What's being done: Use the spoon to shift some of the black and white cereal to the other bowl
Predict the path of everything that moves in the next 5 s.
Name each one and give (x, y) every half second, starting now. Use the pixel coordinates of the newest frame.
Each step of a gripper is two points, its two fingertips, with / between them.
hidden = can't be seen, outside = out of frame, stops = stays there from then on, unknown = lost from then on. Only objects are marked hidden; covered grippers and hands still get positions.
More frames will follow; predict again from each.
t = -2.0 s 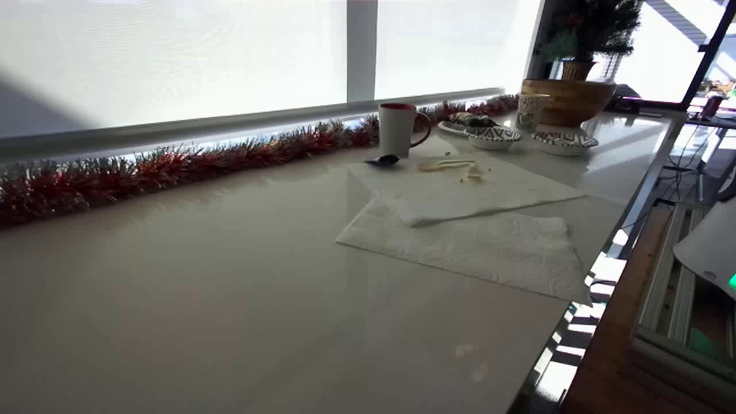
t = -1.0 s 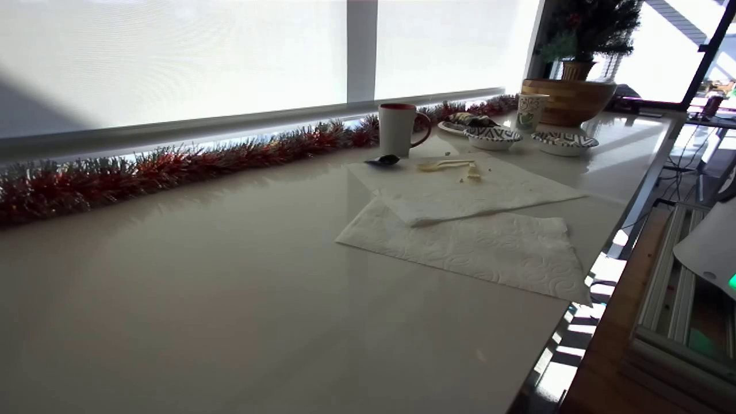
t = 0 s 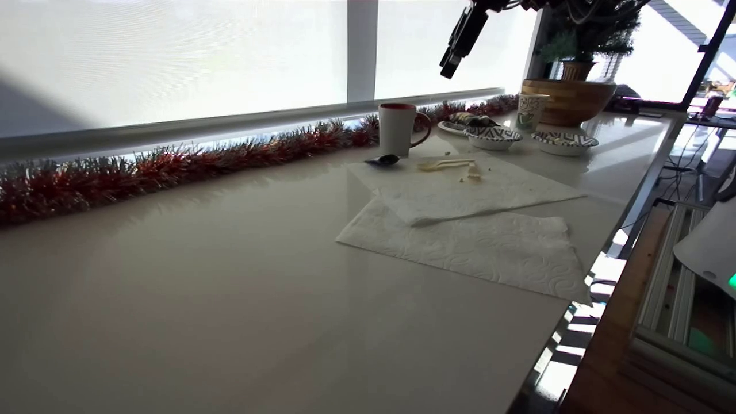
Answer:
gripper: (444, 67)/(445, 76) (448, 86)/(454, 91) (447, 100)/(464, 109) (447, 122)/(467, 134) (447, 124)/(468, 136) (450, 125)/(473, 138) (450, 133)/(474, 145) (449, 138)/(469, 149) (450, 144)/(468, 155) (448, 154)/(462, 163) (438, 162)/(443, 165)

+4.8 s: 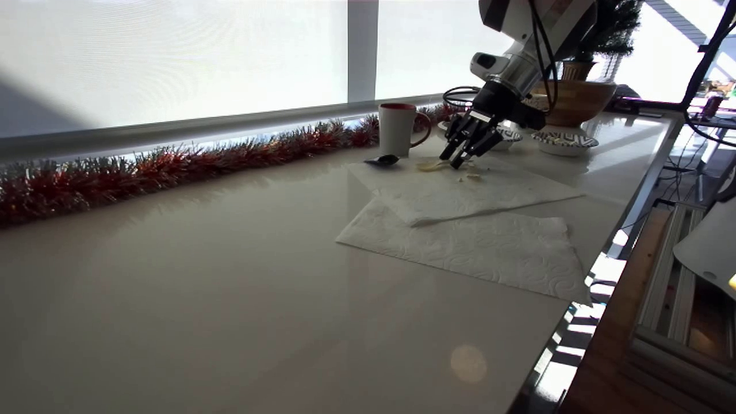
cream plastic spoon: (444, 166) (433, 153) (444, 139) (489, 122) (536, 99) (570, 90) (588, 97) (604, 105) (593, 114) (592, 119) (590, 125)
gripper: (443, 160)/(453, 167) (430, 155)/(433, 157) (450, 143)/(453, 144) (492, 128)/(493, 128) (543, 104)/(544, 104) (575, 87)/(575, 87) (588, 97)/(588, 97) (616, 104)/(613, 103) (605, 114)/(601, 113) (604, 118)/(600, 117) (602, 126)/(598, 124)

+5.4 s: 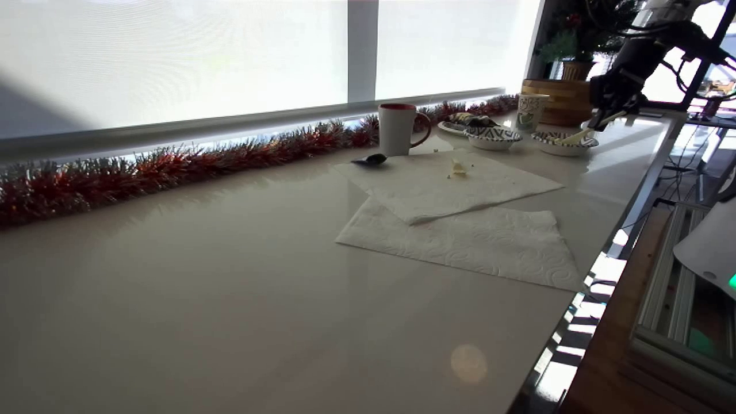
cream plastic spoon: (587, 130) (583, 134) (582, 135) (581, 135) (578, 135) (576, 135) (573, 136) (573, 137) (576, 138) (584, 137) (589, 133)
gripper: (599, 130)/(594, 129) (595, 135)/(590, 133) (592, 136)/(587, 134) (590, 135)/(586, 133) (587, 135)/(582, 134) (582, 133)/(578, 132) (578, 136)/(574, 134) (578, 138)/(574, 137) (584, 141)/(581, 140) (591, 140)/(589, 140) (596, 131)/(593, 131)

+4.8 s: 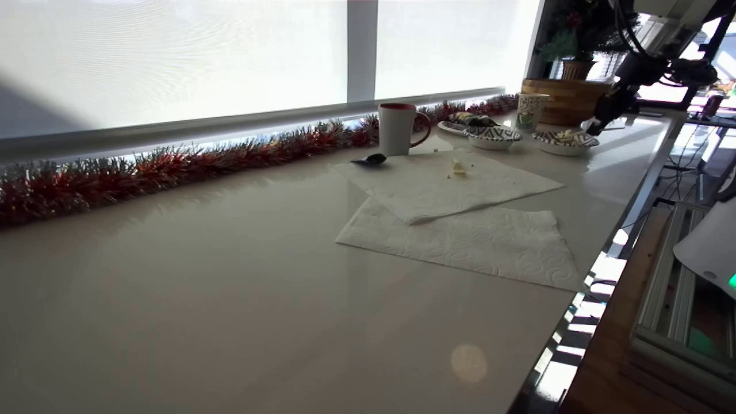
cream plastic spoon: (588, 135) (591, 131) (584, 115) (576, 98) (554, 85) (533, 90) (530, 107) (532, 114) stops
spoonful of pale cereal: (566, 136) (569, 134) (561, 117) (553, 100) (531, 87) (510, 92) (512, 110) (519, 118) (524, 117) stops
gripper: (594, 134)/(591, 134) (600, 131)/(598, 131) (604, 125)/(603, 126) (598, 105)/(598, 106) (561, 85)/(560, 85) (536, 87)/(534, 88) (533, 108)/(530, 109) (536, 113)/(533, 114) stops

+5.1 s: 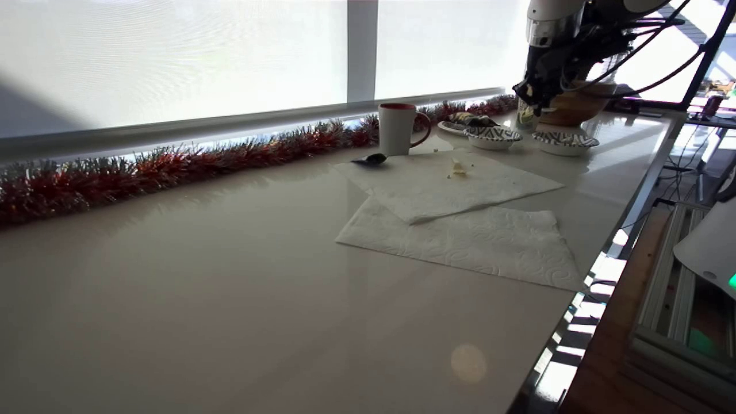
cream plastic spoon: (532, 113) (533, 108) (530, 106) (518, 108) (514, 110) (507, 114) (515, 106) (515, 109) (506, 124) (497, 138) (484, 137)
spoonful of pale cereal: (526, 114) (528, 109) (526, 107) (514, 112) (507, 118) (498, 130) stops
gripper: (541, 112)/(536, 113) (545, 105)/(540, 107) (545, 97)/(540, 100) (536, 97)/(531, 100) (535, 86)/(530, 90) (525, 98)/(521, 103) (519, 102)/(515, 105) (531, 100)/(527, 102) (519, 120)/(517, 121) (504, 142)/(503, 144) (492, 140)/(491, 141)

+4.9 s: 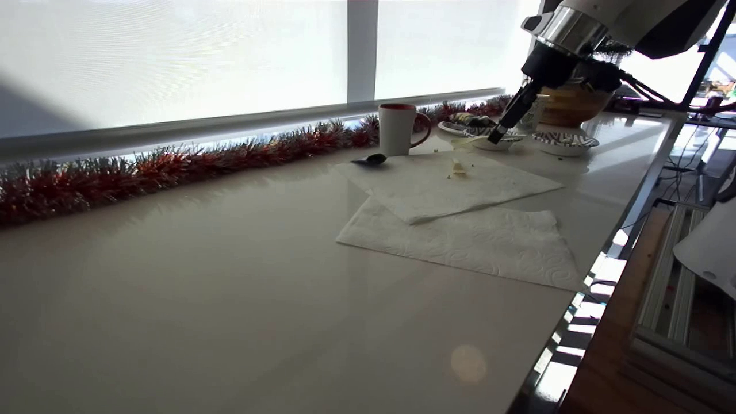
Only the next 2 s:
cream plastic spoon: (485, 138) (476, 133) (471, 139) (463, 151) (462, 155)
gripper: (493, 141)/(492, 143) (483, 135)/(481, 136) (479, 142)/(476, 143) (471, 152)/(468, 152) (484, 151)/(470, 155)

